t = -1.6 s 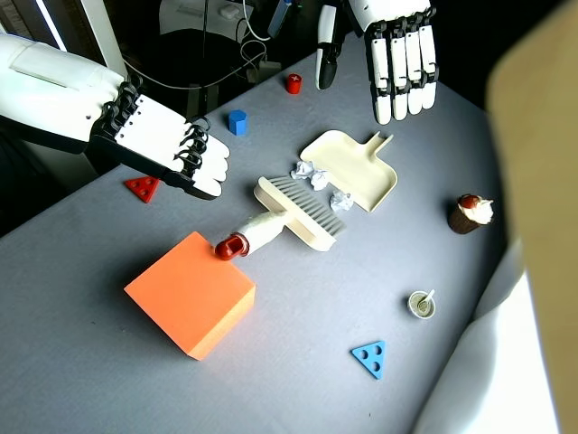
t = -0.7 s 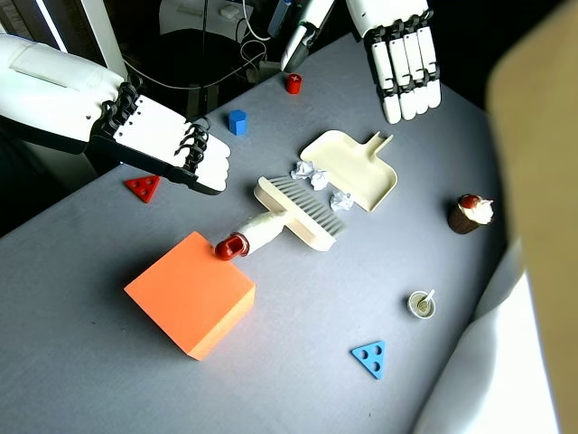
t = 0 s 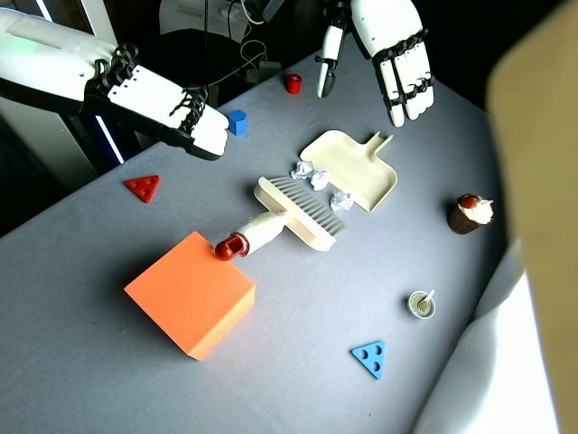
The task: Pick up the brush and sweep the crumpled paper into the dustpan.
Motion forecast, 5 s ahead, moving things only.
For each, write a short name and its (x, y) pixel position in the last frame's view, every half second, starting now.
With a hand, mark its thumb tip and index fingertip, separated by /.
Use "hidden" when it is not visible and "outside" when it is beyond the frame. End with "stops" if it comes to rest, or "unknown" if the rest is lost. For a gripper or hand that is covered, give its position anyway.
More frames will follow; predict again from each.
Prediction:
cream dustpan: (351, 168) (351, 168) (351, 168) (351, 168) (351, 168) (351, 168) (351, 168) (351, 168) (348, 166) (342, 162) (336, 157)
left robot hand: (144, 127)/(217, 156) (144, 128)/(215, 158) (144, 129)/(214, 159) (144, 128)/(215, 157) (144, 129)/(214, 158) (144, 129)/(213, 159) (144, 130)/(213, 159) (144, 130)/(213, 160) (149, 136)/(216, 166) (156, 145)/(221, 175) (163, 154)/(227, 184)
right robot hand: (322, 96)/(398, 125) (330, 111)/(390, 138) (337, 124)/(384, 148) (341, 127)/(388, 149) (345, 132)/(390, 152) (347, 134)/(389, 155) (348, 135)/(387, 157) (348, 135)/(386, 158) (350, 135)/(382, 157) (353, 135)/(376, 152) (355, 134)/(370, 148)

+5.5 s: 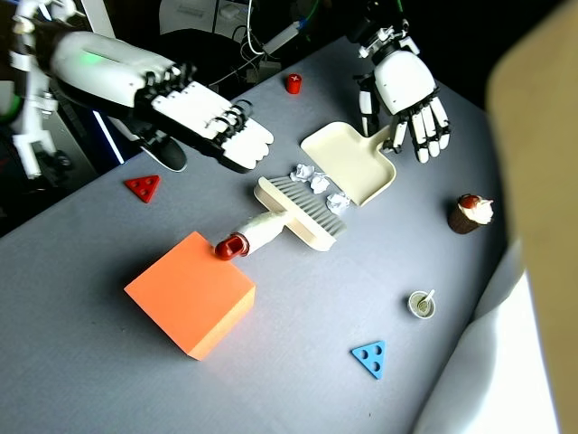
cream brush with red-tipped handle: (285, 218) (285, 218) (285, 218) (285, 218) (270, 213) (274, 197) (283, 177) (289, 174) (294, 178) (316, 169) (327, 161)
cream dustpan: (350, 162) (349, 168) (354, 172) (354, 175) (353, 176) (352, 177) stops
left robot hand: (180, 167)/(246, 170) (211, 198)/(275, 214) (243, 220)/(310, 246) (251, 231)/(319, 264) (256, 240)/(253, 259) (272, 232)/(253, 230) (292, 219)/(270, 196) (292, 219)/(279, 187) (290, 222)/(281, 190) (317, 209)/(306, 181) (329, 196)/(315, 171)
right robot hand: (370, 136)/(385, 149) (370, 142)/(384, 157) (376, 146)/(391, 161) (377, 148)/(391, 164) (377, 150)/(391, 165) (376, 151)/(390, 166) (374, 152)/(389, 167) stops

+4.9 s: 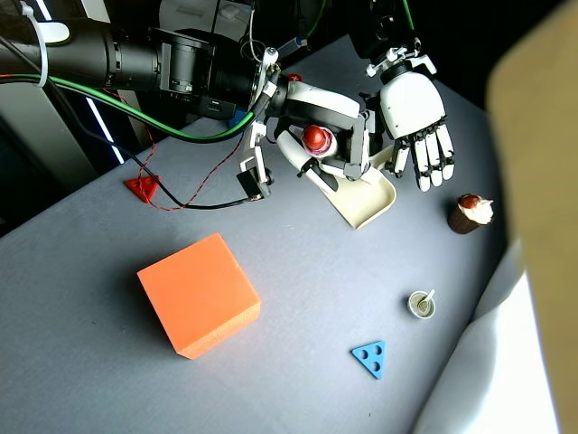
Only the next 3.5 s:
cream brush with red-tipped handle: (332, 157) (305, 174) (277, 177) (248, 180) (247, 185) (229, 186) (221, 225) (219, 227)
left robot hand: (334, 191)/(322, 166) (309, 218)/(289, 192) (277, 223)/(251, 197) (246, 228)/(213, 202) (244, 233)/(210, 207) (220, 234)/(212, 209) (190, 205)/(291, 200) (178, 170)/(252, 185)
right robot hand: (372, 156)/(387, 170) (372, 156)/(387, 170) (373, 154)/(387, 168) (373, 153)/(388, 166) (370, 157)/(403, 189) (372, 152)/(421, 189) (377, 145)/(431, 183) (374, 134)/(433, 173)

